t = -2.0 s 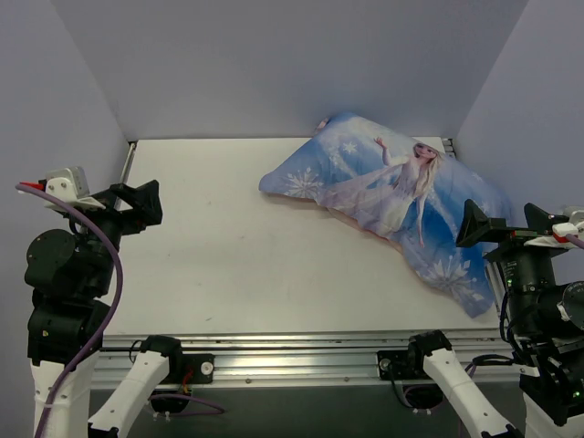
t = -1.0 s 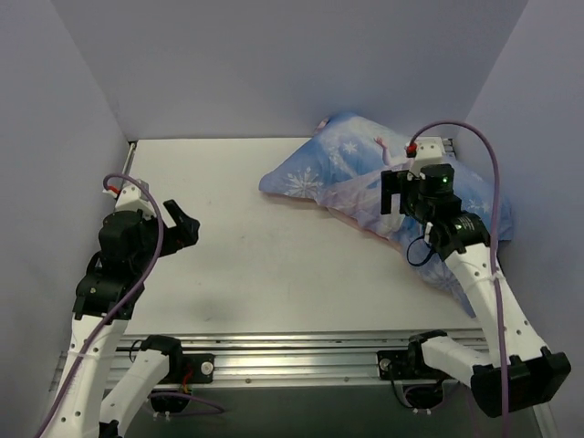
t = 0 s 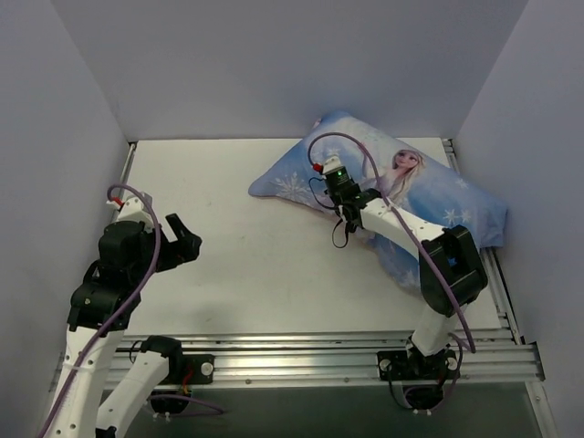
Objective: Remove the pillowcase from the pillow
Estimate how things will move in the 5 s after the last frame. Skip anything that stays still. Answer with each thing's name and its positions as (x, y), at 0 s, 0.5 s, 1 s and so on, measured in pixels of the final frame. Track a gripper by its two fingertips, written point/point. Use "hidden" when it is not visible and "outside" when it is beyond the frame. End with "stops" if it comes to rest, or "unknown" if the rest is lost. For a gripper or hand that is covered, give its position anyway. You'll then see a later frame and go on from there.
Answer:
blue and pink pillowcase: (387, 193) (304, 243) (303, 243) (294, 238) (245, 238) (292, 226) (297, 224) (297, 223) (292, 223) (261, 222) (242, 225)
robot's left gripper: (168, 248)/(199, 239) (158, 242)/(190, 232) (130, 227)/(163, 212) (118, 223)/(153, 207) (94, 209)/(132, 194) (142, 210)/(177, 200) (180, 219)/(211, 210) (210, 197)/(235, 185) (247, 198)/(263, 191) (214, 209)/(214, 209) (205, 199)/(229, 193)
robot's right gripper: (352, 201)/(352, 201) (271, 237)/(272, 237) (249, 271)/(269, 245) (268, 252)/(268, 252) (237, 196)/(238, 195) (293, 175)/(313, 175) (312, 160)/(343, 158) (341, 221)/(371, 223) (356, 229)/(386, 236) (326, 216)/(351, 220) (322, 200)/(347, 201)

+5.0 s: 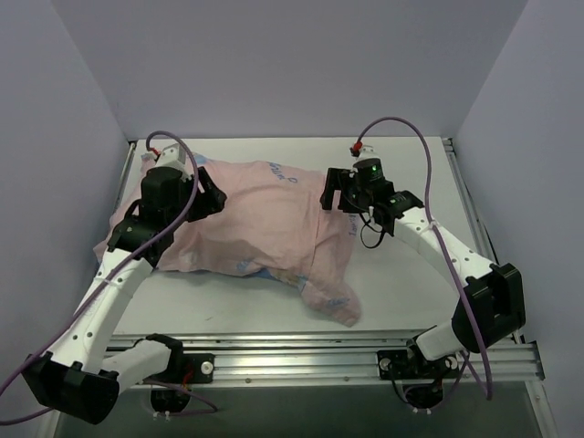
blue and pink pillowcase: (242, 225) (242, 225) (263, 228) (257, 229) (249, 229) (246, 229) (242, 230) (237, 233) (239, 233) (239, 231) (240, 224)
white pillow: hidden (232, 219) (252, 222) (245, 221) (238, 220) (236, 220) (232, 221) (228, 223) (229, 223) (230, 221) (230, 214)
robot's left gripper: (202, 203)/(225, 196) (260, 199)/(284, 201) (231, 211)/(251, 207) (229, 207)/(256, 207) (302, 200)/(329, 214) (301, 216)/(321, 223) (303, 229)/(304, 229) (299, 232)/(300, 232) (293, 235)/(293, 235) (277, 231)/(278, 231) (301, 209)/(301, 209)
robot's right gripper: (322, 200)/(348, 201) (326, 206)/(340, 206) (374, 228)/(374, 228) (348, 238)/(348, 238) (334, 227)/(334, 227) (335, 241)/(335, 241) (344, 240)/(346, 240) (321, 211)/(337, 211) (353, 219)/(353, 219) (341, 228)/(341, 228) (320, 217)/(335, 217)

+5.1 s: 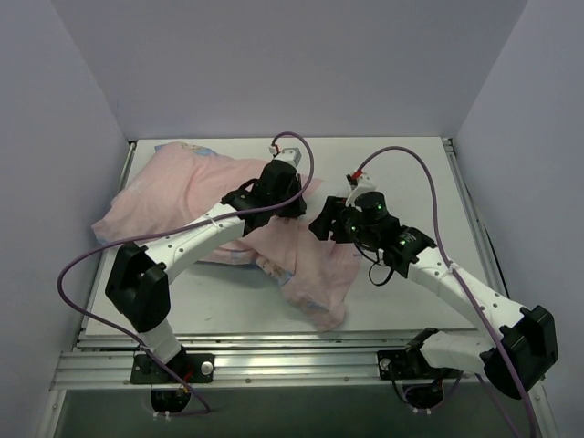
blue and pink pillowcase: (240, 222) (241, 222) (242, 223) (241, 222) (235, 221) (230, 220) (227, 226) (226, 241) (226, 242) (238, 232) (246, 225)
white pillow: (230, 213) (230, 213) (230, 213) (229, 213) (224, 211) (222, 212) (221, 218) (219, 232) (219, 233) (230, 223) (237, 215)
robot's left gripper: (305, 206)/(305, 206) (306, 210)/(306, 210) (306, 211)/(306, 211) (304, 210)/(304, 210) (289, 195)/(289, 195) (287, 182)/(287, 182) (290, 192)/(290, 192) (247, 203)/(271, 196) (205, 253)/(227, 240) (223, 234)/(244, 223) (219, 228)/(240, 218)
robot's right gripper: (313, 225)/(328, 226) (313, 227)/(329, 230) (309, 218)/(324, 223) (315, 237)/(315, 237) (323, 266)/(323, 266) (322, 273)/(322, 273) (321, 272)/(322, 272) (317, 246)/(341, 242) (307, 256)/(331, 248) (290, 269)/(312, 260) (290, 267)/(291, 266)

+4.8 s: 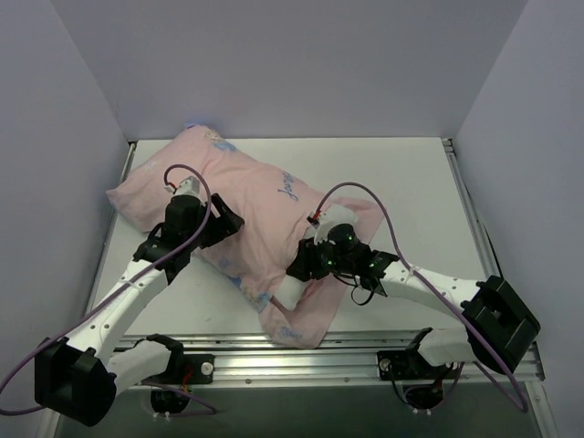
blue and pink pillowcase: (246, 225) (246, 225) (246, 225) (245, 225) (246, 225) (232, 220) (227, 219) (231, 221) (230, 223) (226, 225) (223, 226)
white pillow: (237, 215) (237, 215) (236, 215) (236, 215) (237, 215) (248, 219) (255, 227) (256, 232) stops
robot's left gripper: (222, 230)/(243, 219) (242, 248)/(262, 245) (254, 257)/(272, 257) (259, 259)/(270, 259) (264, 259)/(264, 259) (213, 228)/(213, 228) (208, 226)/(208, 226) (209, 219)/(234, 214) (254, 183)/(281, 186) (285, 182)/(305, 186) (275, 176)/(275, 176)
robot's right gripper: (288, 271)/(296, 267) (287, 265)/(292, 263) (283, 269)/(299, 260) (282, 271)/(299, 262) (289, 266)/(290, 266) (304, 251)/(305, 250) (316, 254)/(317, 254) (314, 273)/(332, 261) (323, 234)/(350, 229) (310, 236)/(327, 233) (320, 226)/(320, 226)

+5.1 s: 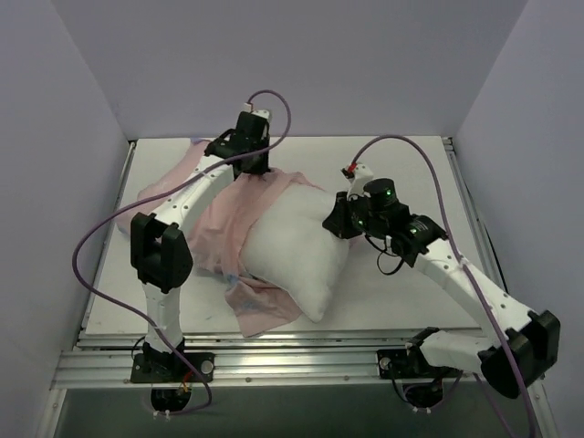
blue and pink pillowcase: (223, 226) (235, 232) (229, 227) (226, 225) (228, 220) (230, 214) (232, 213) (235, 214) (242, 209) (235, 220) (234, 220)
white pillow: (255, 233) (286, 240) (278, 237) (275, 236) (278, 234) (280, 230) (283, 235) (288, 245) (285, 255) stops
robot's left gripper: (262, 168)/(262, 168) (240, 165)/(241, 165) (238, 150)/(267, 148) (218, 230)/(245, 226) (232, 250)/(256, 245) (243, 245)/(248, 244) (200, 217)/(200, 217) (191, 223)/(204, 215) (221, 177)/(251, 181) (264, 172)/(288, 181) (262, 169)/(262, 169)
robot's right gripper: (326, 224)/(326, 224) (354, 227)/(354, 227) (322, 232)/(349, 224) (315, 232)/(346, 215) (283, 272)/(305, 247) (292, 254)/(292, 254) (321, 221)/(322, 221) (323, 253)/(333, 243) (320, 220)/(344, 212) (302, 222)/(324, 219) (305, 229)/(305, 229)

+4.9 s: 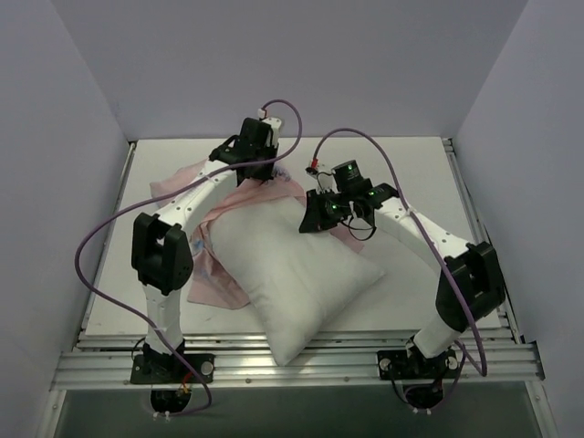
blue and pink pillowcase: (234, 219) (234, 227) (233, 229) (235, 228) (239, 227) (243, 227) (230, 219) (199, 210) (225, 216) (230, 213) (230, 208)
white pillow: (276, 256) (314, 251) (322, 254) (322, 248) (324, 247) (323, 246) (312, 234) (260, 241) (293, 246) (304, 242) (308, 223)
robot's left gripper: (267, 171)/(267, 171) (233, 164)/(233, 164) (223, 164)/(237, 161) (205, 167)/(235, 163) (206, 245)/(232, 239) (218, 248)/(239, 244) (198, 226)/(198, 226) (157, 207)/(157, 207) (205, 221)/(205, 221) (204, 231)/(204, 231) (188, 226)/(188, 226)
robot's right gripper: (301, 230)/(301, 230) (332, 216)/(332, 216) (345, 216)/(358, 211) (296, 232)/(323, 208) (293, 248)/(296, 244) (290, 244)/(290, 243) (316, 215)/(316, 215) (367, 202)/(368, 202) (257, 258)/(277, 228) (256, 252)/(267, 235) (284, 223)/(284, 223)

